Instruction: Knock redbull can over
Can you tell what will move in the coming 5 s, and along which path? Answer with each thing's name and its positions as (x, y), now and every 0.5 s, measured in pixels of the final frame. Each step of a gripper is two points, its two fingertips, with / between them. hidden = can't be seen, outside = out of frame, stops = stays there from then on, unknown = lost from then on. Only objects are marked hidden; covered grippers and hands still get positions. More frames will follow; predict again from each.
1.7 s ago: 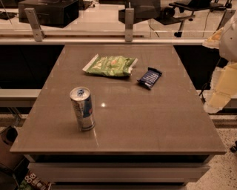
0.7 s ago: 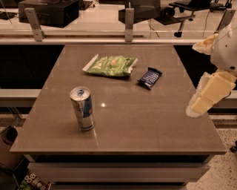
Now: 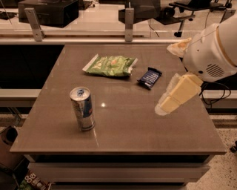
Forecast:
white robot gripper with yellow fingers: (158, 112)/(168, 48) (135, 114)/(150, 53) (113, 115)/(131, 58) (103, 119)/(125, 60) (100, 119)/(122, 63) (94, 122)/(116, 68) (86, 129)/(111, 76) (80, 134)/(106, 83) (75, 131)/(101, 86) (74, 124)/(94, 90) (75, 114)/(87, 98)

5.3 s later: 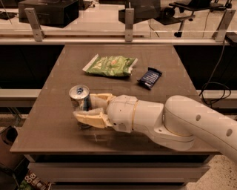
blue and silver Red Bull can: (82, 107) (81, 107) (84, 105) (90, 97) (96, 94) (98, 96) (98, 98) (99, 105) (98, 110) (96, 113) (94, 113)
white robot gripper with yellow fingers: (74, 114)/(86, 98) (74, 113)/(85, 98) (76, 111)/(87, 96) (84, 103)/(93, 89) (90, 101)/(97, 87) (91, 103)/(99, 90) (91, 107)/(100, 94) (91, 114)/(101, 100) (92, 120)/(100, 105) (90, 123)/(98, 108) (88, 124)/(97, 109)

